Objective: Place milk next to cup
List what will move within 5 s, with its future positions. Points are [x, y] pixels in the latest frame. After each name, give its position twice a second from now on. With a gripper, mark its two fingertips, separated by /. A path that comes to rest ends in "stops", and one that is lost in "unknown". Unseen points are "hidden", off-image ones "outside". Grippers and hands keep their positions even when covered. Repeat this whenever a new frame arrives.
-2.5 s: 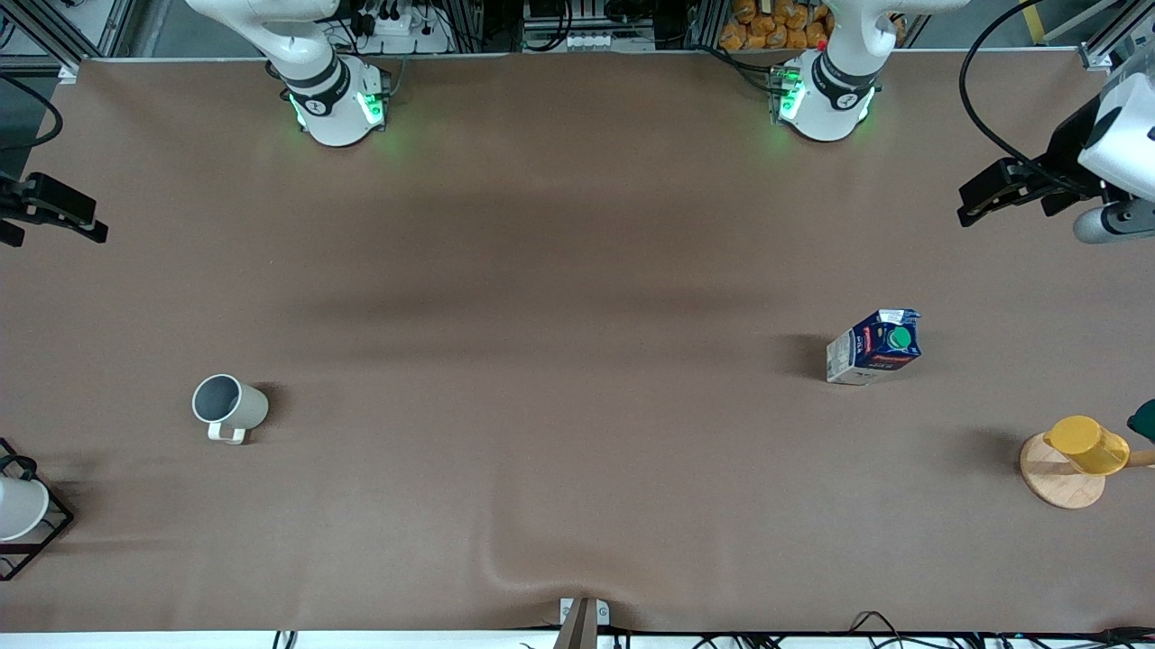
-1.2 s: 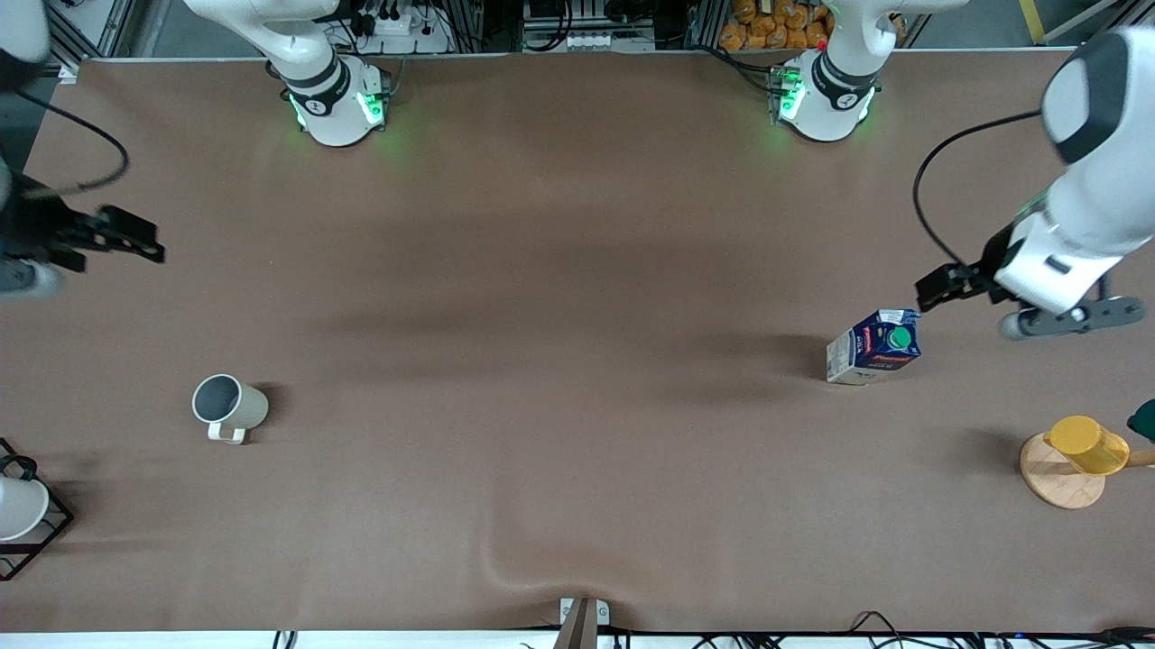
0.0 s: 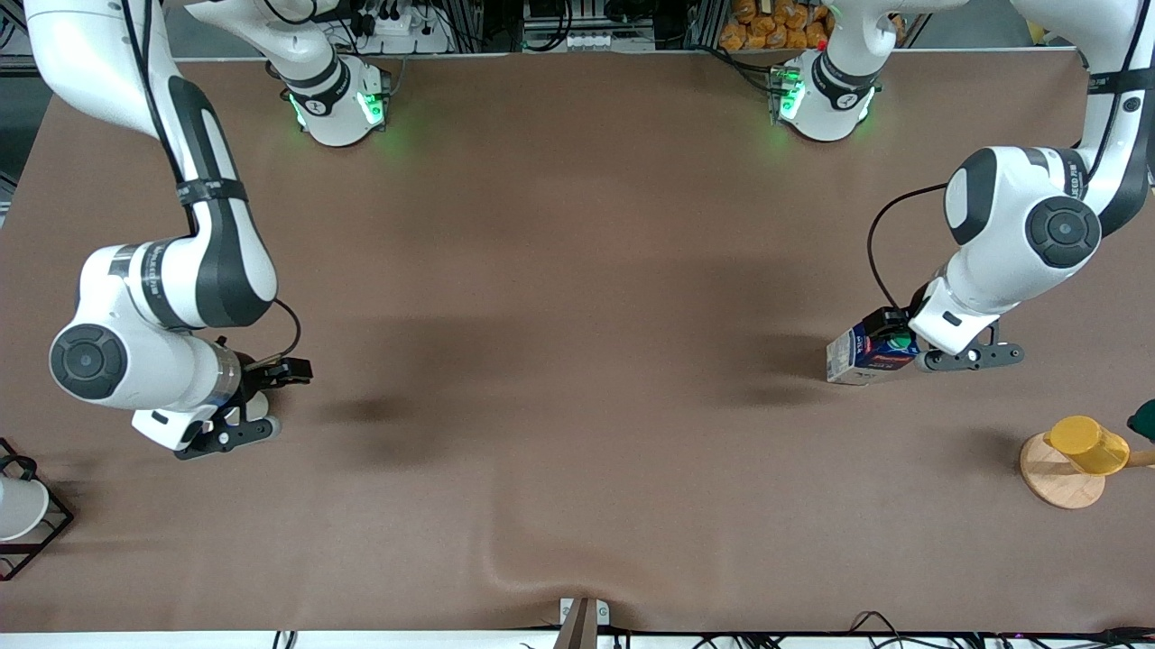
blue and white milk carton: [873, 346] [877, 350] [880, 350] [877, 329] [869, 313] [870, 304] [873, 298] [866, 297] [851, 294] [833, 291] [824, 289]
light grey cup: [229, 406] [229, 406] [229, 406] [229, 406] [231, 416] [275, 446] [398, 446] [525, 413] [562, 397] [577, 397] [569, 412]
robot's left gripper: [874, 337]/[928, 332] [877, 338]/[914, 335] [894, 341]/[919, 338] [890, 307]/[918, 306] [880, 296]/[909, 296] [882, 284]/[912, 284] [889, 276]/[919, 276] [880, 276]/[910, 276] [869, 276]/[899, 275] [849, 271]/[879, 269] [836, 265]/[865, 264]
robot's right gripper: [249, 392]/[303, 377] [222, 391]/[272, 375] [229, 405]/[275, 388] [233, 409]/[265, 397] [244, 405]/[247, 404] [264, 434]/[267, 433] [401, 435]/[403, 432] [538, 389]/[540, 386] [556, 377]/[558, 374] [584, 373]/[586, 371] [569, 392]/[570, 390]

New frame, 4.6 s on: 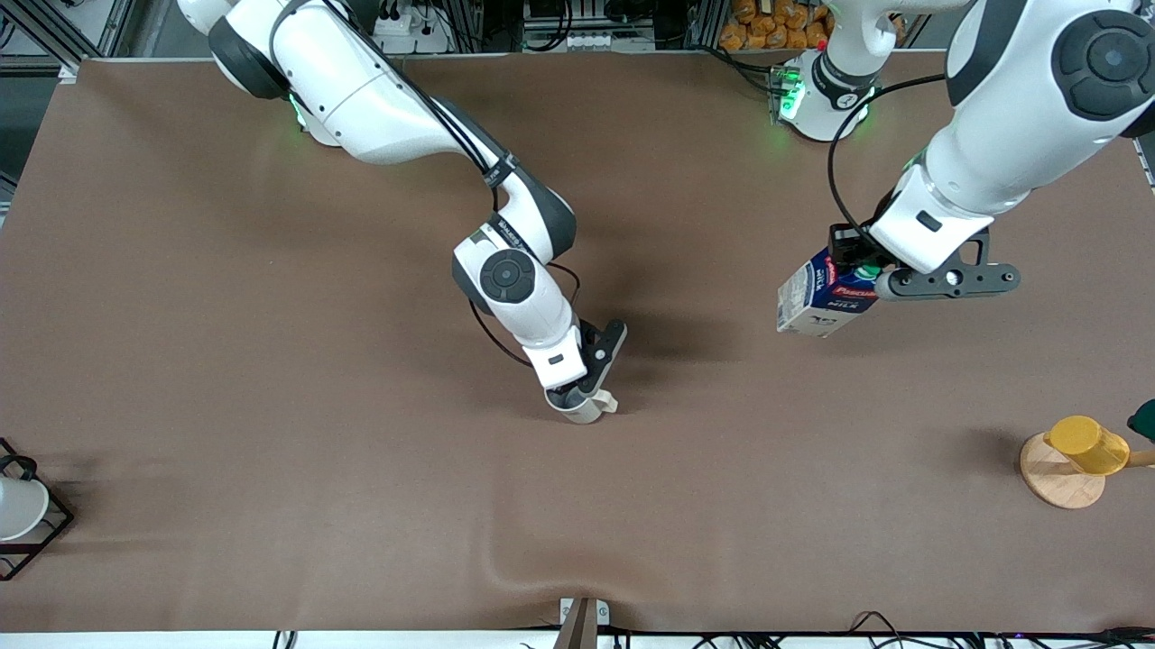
blue and white milk carton: [828, 290] [816, 286] [771, 272] [712, 293] [653, 314] [602, 332] [596, 335] [590, 337] stops
robot's left gripper: [840, 268]/[870, 267] [830, 263]/[860, 262] [778, 248]/[807, 246] [684, 272]/[711, 268] [616, 298]/[641, 295] [591, 311]/[615, 306] [577, 316]/[601, 312] [582, 321]/[605, 318] [579, 324]/[604, 321] [561, 327]/[615, 321] [588, 337]/[650, 327]
robot's right gripper: [582, 377]/[584, 374] [568, 395]/[571, 388] [563, 414]/[582, 373] [484, 422]/[522, 376] [251, 393]/[313, 354] [104, 315]/[177, 294] [70, 253]/[144, 250] [39, 219]/[113, 222] stops

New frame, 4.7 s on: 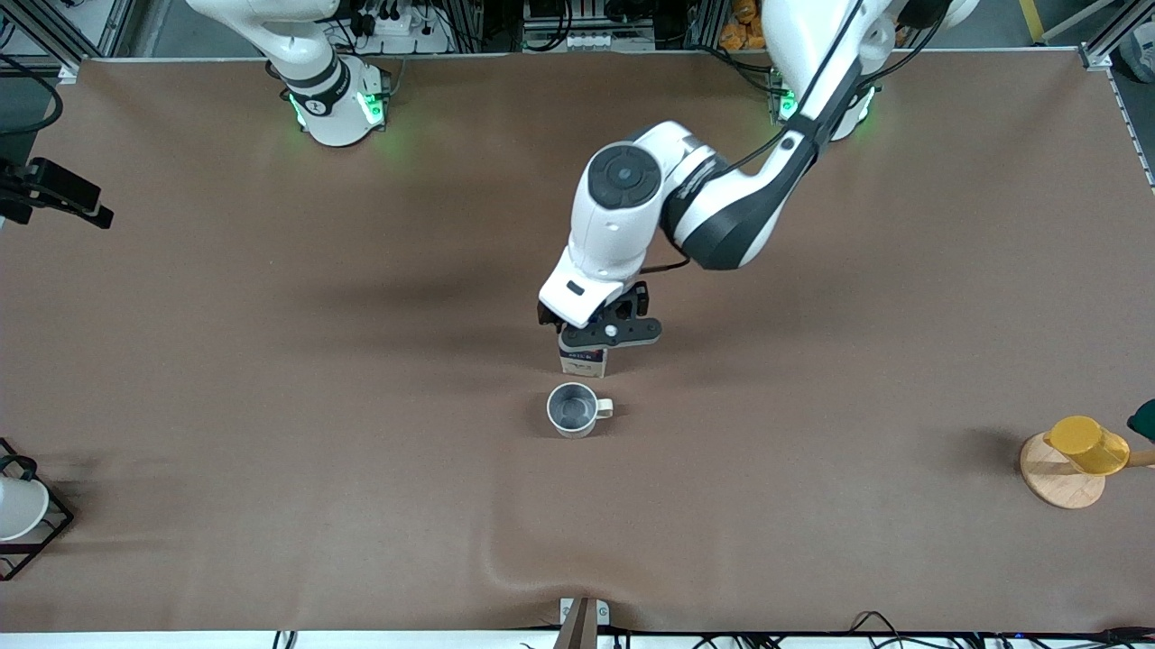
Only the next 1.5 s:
robot's left gripper: [559, 328]/[616, 322] [667, 348]/[729, 330] [799, 328]/[865, 303] [899, 303]/[971, 282]

